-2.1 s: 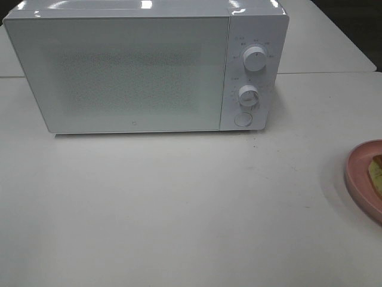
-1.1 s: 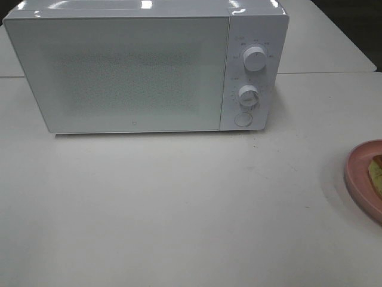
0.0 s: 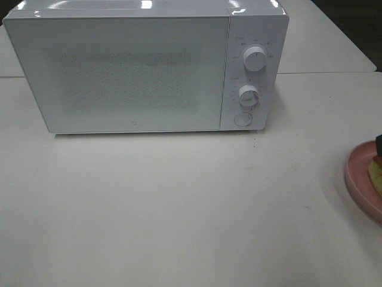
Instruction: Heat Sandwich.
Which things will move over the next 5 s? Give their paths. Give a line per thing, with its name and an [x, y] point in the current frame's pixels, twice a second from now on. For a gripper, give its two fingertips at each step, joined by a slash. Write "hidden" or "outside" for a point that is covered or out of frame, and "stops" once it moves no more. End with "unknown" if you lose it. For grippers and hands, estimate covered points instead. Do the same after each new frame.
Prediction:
black robot gripper: [377, 142]/[378, 137] [337, 129]/[337, 122] [292, 116]/[293, 109] [273, 127]/[274, 120] [261, 133]/[264, 126] [257, 131]/[261, 125] [250, 141]/[254, 136] [252, 138]/[257, 134] [261, 126]/[265, 128] [263, 130]/[266, 135] [261, 136]/[264, 142]

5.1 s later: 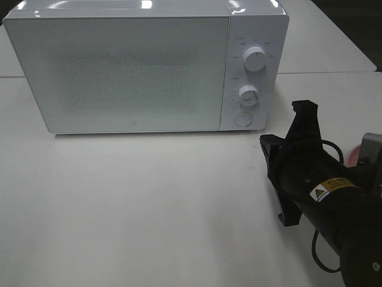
white microwave door: [125, 75] [125, 75] [125, 75] [125, 75] [125, 75] [125, 75] [125, 75] [125, 75] [104, 101] [76, 134] [67, 141]
black robot gripper: [261, 137]/[263, 143] [256, 146]/[258, 152] [243, 141]/[245, 147] [237, 132]/[239, 137] [240, 123]/[241, 127] [240, 120]/[242, 124] [239, 118]/[241, 123] stops

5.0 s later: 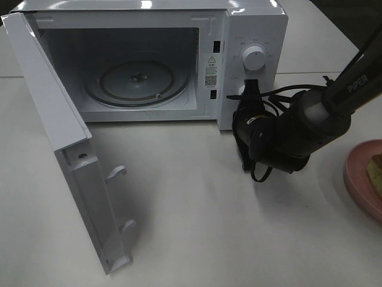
black robot gripper: [238, 117]/[239, 121] [240, 115]/[241, 120] [242, 124]/[244, 129] [240, 149]/[243, 152] [254, 179]/[264, 179] [284, 199]/[307, 194] [317, 188]/[361, 175] [327, 179]/[381, 163] [328, 180]/[381, 167] [325, 191]/[376, 181] [322, 200]/[370, 190]

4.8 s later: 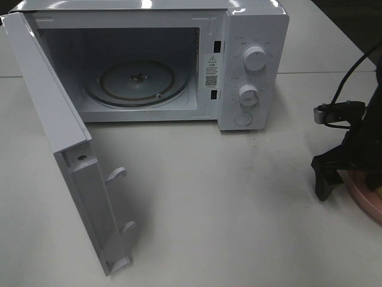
pink plate with sandwich: [381, 182] [381, 182] [381, 182] [381, 181] [381, 180] [381, 180] [381, 180] [381, 181] hidden hidden [364, 179]
black robot gripper: [322, 200]/[372, 189] [332, 199]/[367, 190] [350, 196]/[363, 189] [354, 194]/[365, 188] [356, 194]/[365, 188] [355, 197]/[364, 189] [355, 202]/[365, 193] [366, 217]/[374, 204] [375, 222]/[381, 207] [377, 209]/[381, 194] [369, 189]/[374, 174]

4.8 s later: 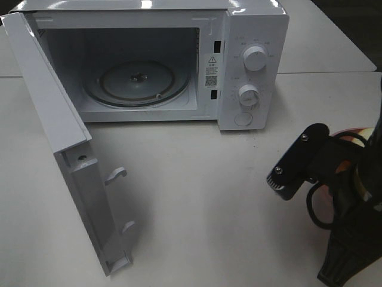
pink plate with sandwich: [376, 178] [346, 181] [324, 177] [289, 173] [256, 174] [224, 173] [224, 163] [230, 157] [223, 147] [206, 140] [188, 134]
black robot gripper: [374, 194]/[379, 179] [363, 181]/[367, 166] [345, 167]/[349, 151] [311, 163]/[312, 146] [280, 166]/[278, 149] [252, 166]/[247, 149] [256, 152]/[251, 135] [268, 141]/[262, 124] [263, 131]/[258, 114] [244, 122]/[239, 106] [220, 114]/[215, 99]

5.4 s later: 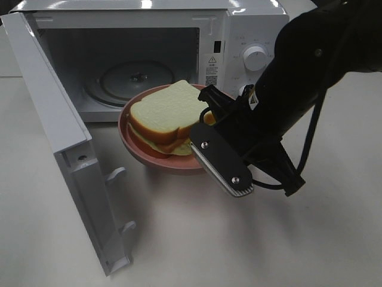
pink plate with sandwich: [178, 128] [166, 120] [157, 114] [149, 112] [141, 103] [136, 93] [134, 83] [134, 81] [132, 80] [133, 79] [134, 78]
black robot gripper: [208, 106]/[204, 93] [197, 97]/[193, 84] [186, 92]/[182, 79] [173, 88]/[169, 77] [161, 77]/[158, 66] [154, 69]/[150, 58] [148, 61]/[144, 50] [144, 61]/[140, 50] stops

